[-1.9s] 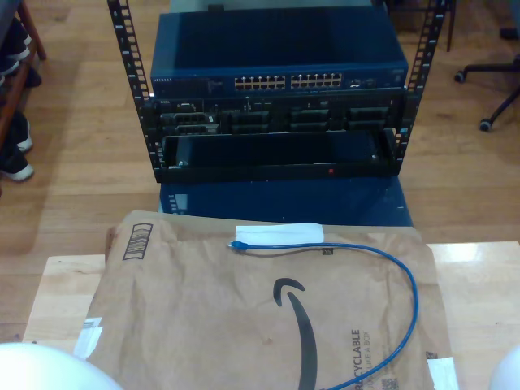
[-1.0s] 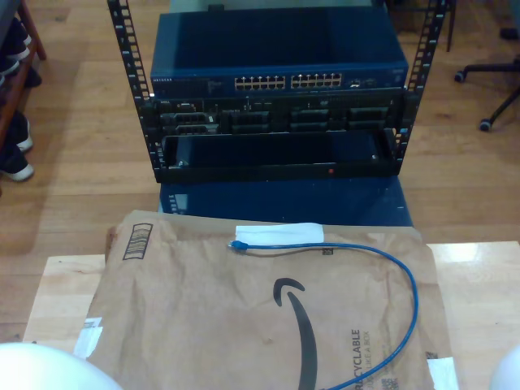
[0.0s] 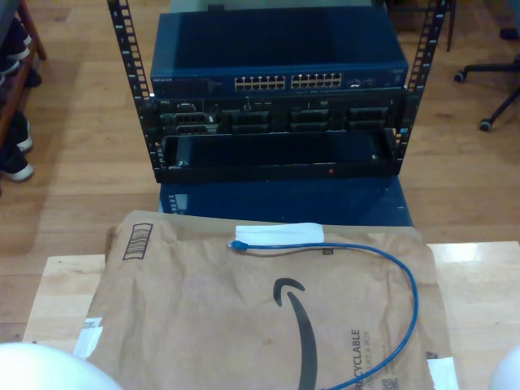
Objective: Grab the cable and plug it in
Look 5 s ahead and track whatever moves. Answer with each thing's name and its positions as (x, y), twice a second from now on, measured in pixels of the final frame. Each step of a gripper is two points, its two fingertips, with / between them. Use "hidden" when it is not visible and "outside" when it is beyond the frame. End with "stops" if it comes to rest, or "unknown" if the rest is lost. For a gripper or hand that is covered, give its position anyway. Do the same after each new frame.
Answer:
blue ethernet cable: (357, 299) (357, 299) (357, 299) (357, 299) (357, 299) (357, 299) (357, 299) (357, 299) (357, 299) (358, 298) (367, 292)
robot's left gripper: outside outside outside outside outside outside/(16, 372) (76, 344)/(92, 302) (136, 288)/(144, 250) (146, 281)/(152, 244) (146, 280)/(152, 243) (160, 264)/(164, 227)
robot's right gripper: outside outside outside outside outside outside (384, 264)/(395, 310) (273, 209)/(274, 250) (269, 223)/(269, 261) (268, 234)/(269, 257) (278, 238)/(278, 242)

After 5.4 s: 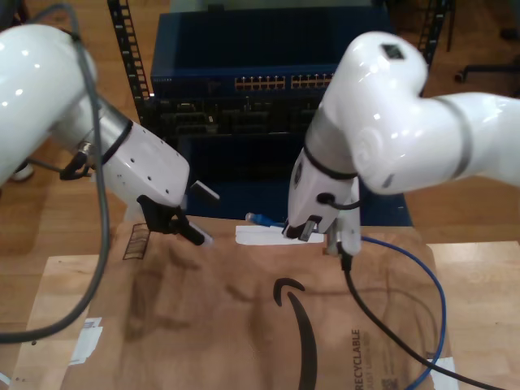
blue ethernet cable: (380, 285) (361, 275) (356, 269) (350, 265) (349, 265) (349, 266) (349, 266) (349, 267) (345, 265) (338, 258) (333, 249)
robot's left gripper: (206, 241)/(212, 204) (236, 205)/(247, 165) (235, 208)/(252, 165) (234, 200)/(251, 157) (240, 196)/(251, 170) (241, 183)/(247, 166) (243, 187)/(248, 174) (246, 188)/(248, 182) (247, 186)/(249, 181) (242, 171)/(244, 169) (218, 155)/(222, 155)
robot's right gripper: (295, 228)/(295, 232) (283, 212)/(283, 216) (285, 205)/(285, 209) (288, 200)/(288, 204) (288, 203)/(288, 207) (288, 204)/(288, 207) (288, 204)/(288, 207) (288, 204)/(288, 208) (294, 160)/(297, 211) (331, 93)/(323, 160) (270, 106)/(267, 179)

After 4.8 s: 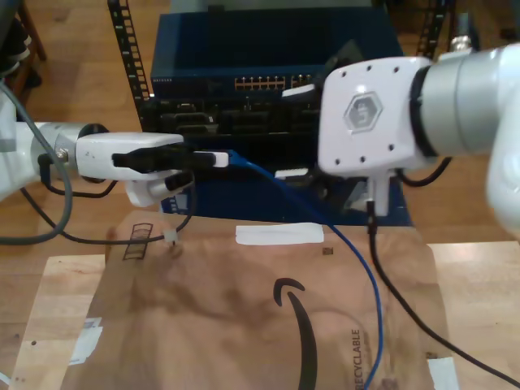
blue ethernet cable: (331, 253) (335, 245) (337, 246) (340, 246) (341, 246) (341, 246) (354, 244) (374, 238) (420, 244) (437, 252) (445, 260)
robot's left gripper: (223, 163)/(226, 162) (212, 146)/(217, 146) (212, 148)/(217, 148) (214, 150)/(219, 151) (219, 151)/(224, 152) (219, 153)/(224, 153) (216, 151)/(224, 151) (182, 147)/(216, 145) (40, 265)/(70, 243) outside outside
robot's right gripper: (293, 100)/(288, 172) (252, 113)/(252, 187) (245, 115)/(246, 185) (241, 130)/(242, 177) (239, 135)/(240, 174) (238, 142)/(238, 166) (237, 148)/(237, 158) (256, 130)/(255, 139) (346, 129)/(345, 136) (419, 122)/(418, 129) (430, 128)/(429, 135)

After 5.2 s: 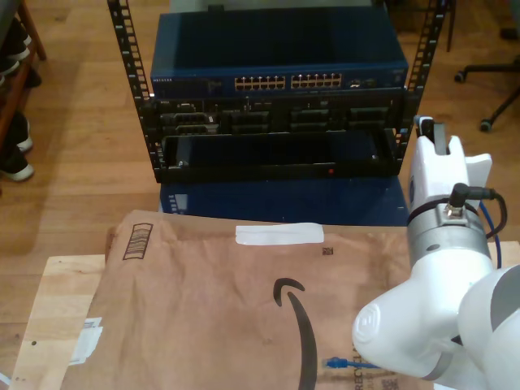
blue ethernet cable: (448, 263) (437, 266) (447, 268) (437, 275) (388, 280) (364, 284) (357, 281) (355, 277) (356, 273) (360, 266) (365, 251)
robot's right gripper: (427, 128)/(426, 134) (410, 134)/(410, 140) (429, 145)/(428, 151) (411, 156)/(410, 161) (335, 155)/(335, 160) (295, 166)/(296, 172) (288, 162)/(290, 167) (275, 164)/(277, 169) (326, 140)/(327, 146) (326, 123)/(327, 128) (354, 108)/(353, 113)

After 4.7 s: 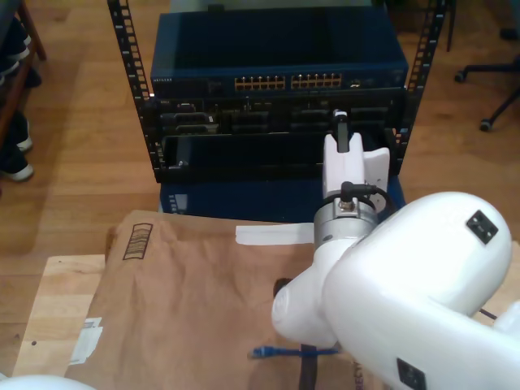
blue ethernet cable: (363, 257) (367, 246) (371, 235) (367, 229) (362, 221) (359, 215) (357, 213) (357, 212) stops
robot's right gripper: (341, 122)/(341, 127) (350, 103)/(349, 108) (361, 110)/(360, 115) (352, 103)/(351, 107) (340, 91)/(339, 95) (339, 89)/(339, 93) (340, 89)/(339, 94) (341, 88)/(340, 92) (343, 89)/(342, 93) (345, 87)/(345, 92) (341, 88)/(340, 92)

